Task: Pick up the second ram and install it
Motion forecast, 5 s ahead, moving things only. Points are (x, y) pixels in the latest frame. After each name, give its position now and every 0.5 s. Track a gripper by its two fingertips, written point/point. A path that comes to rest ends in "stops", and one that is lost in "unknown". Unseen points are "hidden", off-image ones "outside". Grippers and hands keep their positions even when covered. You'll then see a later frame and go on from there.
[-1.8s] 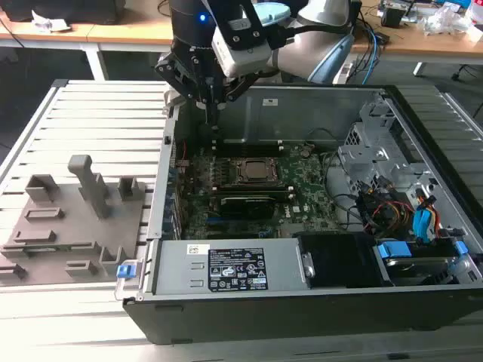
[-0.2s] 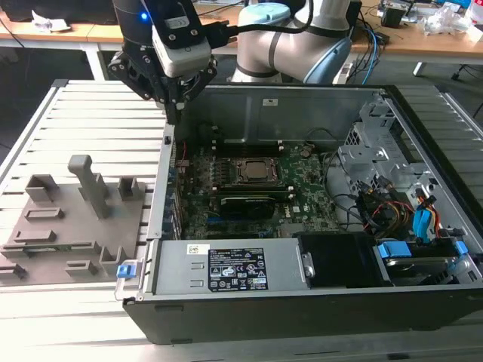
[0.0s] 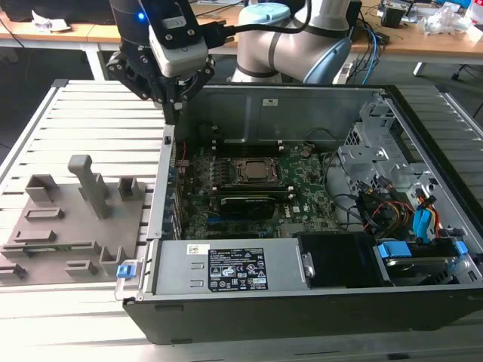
black two-finger robot gripper: (168, 124)/(174, 124) (157, 124)/(162, 124) (146, 124)/(152, 124) (137, 124)/(143, 124) (127, 124)/(133, 124) (115, 124)/(122, 124) (103, 124)/(109, 124) (91, 124)/(97, 124) (79, 124)/(85, 124) (66, 124)/(72, 124) (53, 124)/(59, 124)

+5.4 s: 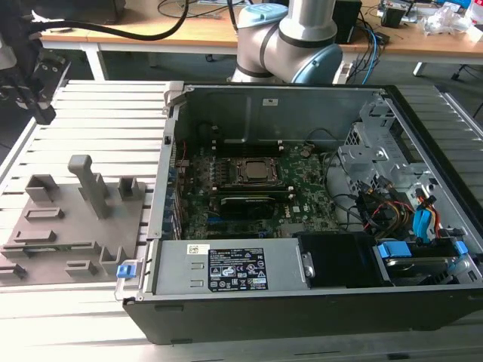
black two-finger robot gripper: (41, 124)/(48, 124) (31, 124)/(37, 124) (19, 124)/(25, 124) (6, 125)/(12, 125) outside outside outside outside outside outside outside

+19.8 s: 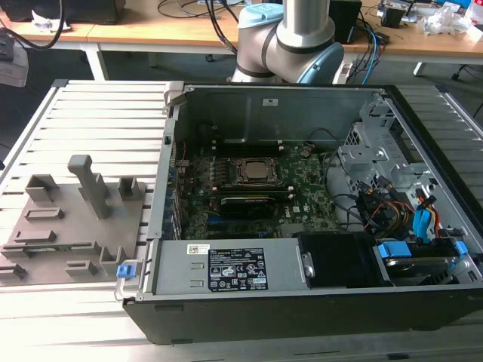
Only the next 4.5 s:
black two-finger robot gripper: (0, 179)/(1, 169) (0, 182)/(2, 171) (0, 184)/(3, 173) (0, 186)/(4, 175) (0, 188)/(6, 176) (1, 190)/(8, 179) (2, 194)/(11, 183) (4, 196)/(12, 184) (6, 199)/(14, 187) (7, 201)/(16, 189)

